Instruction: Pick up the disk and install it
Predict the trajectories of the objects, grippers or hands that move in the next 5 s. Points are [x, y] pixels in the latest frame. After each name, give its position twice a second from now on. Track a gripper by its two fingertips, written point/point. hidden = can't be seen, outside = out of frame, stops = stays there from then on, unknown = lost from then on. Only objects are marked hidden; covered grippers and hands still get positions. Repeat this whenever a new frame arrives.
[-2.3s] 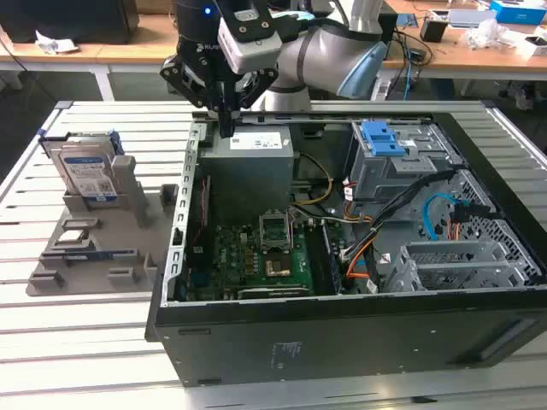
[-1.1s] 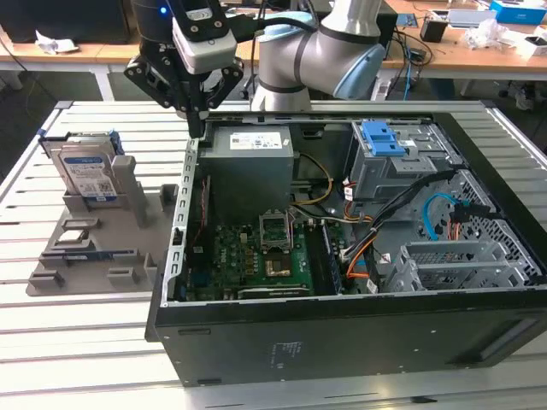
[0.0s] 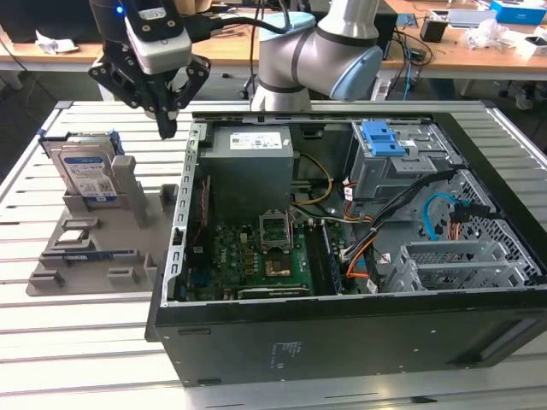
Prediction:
black two-finger gripper: [164, 138]/[172, 137] [152, 138]/[160, 137] [137, 138]/[144, 137] [120, 138]/[127, 137] [111, 139]/[118, 137] [101, 139]/[108, 138] [90, 139]/[98, 138] [80, 139]/[88, 138] [70, 139]/[78, 138] [60, 140]/[67, 139] [50, 141]/[58, 139]

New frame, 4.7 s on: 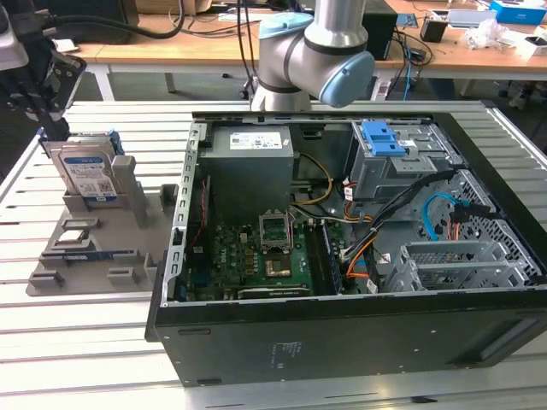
black two-finger gripper: [56, 141]/[63, 139] [47, 140]/[54, 138] [42, 140]/[49, 138] outside outside outside outside outside outside outside outside

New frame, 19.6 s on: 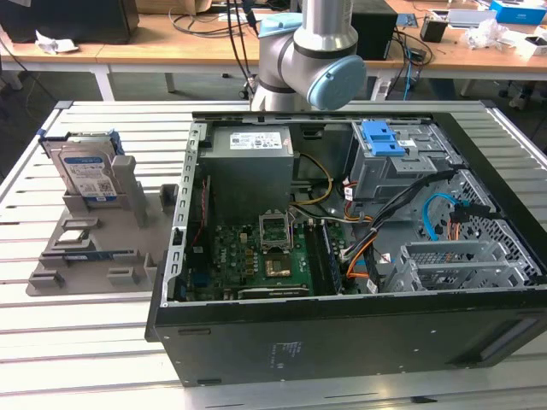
black two-finger gripper: outside outside outside outside [5, 126]/[13, 118] [11, 124]/[20, 117] [17, 123]/[25, 115] [22, 121]/[31, 113] [27, 119]/[36, 112] [32, 118]/[41, 110] [37, 117]/[46, 109]

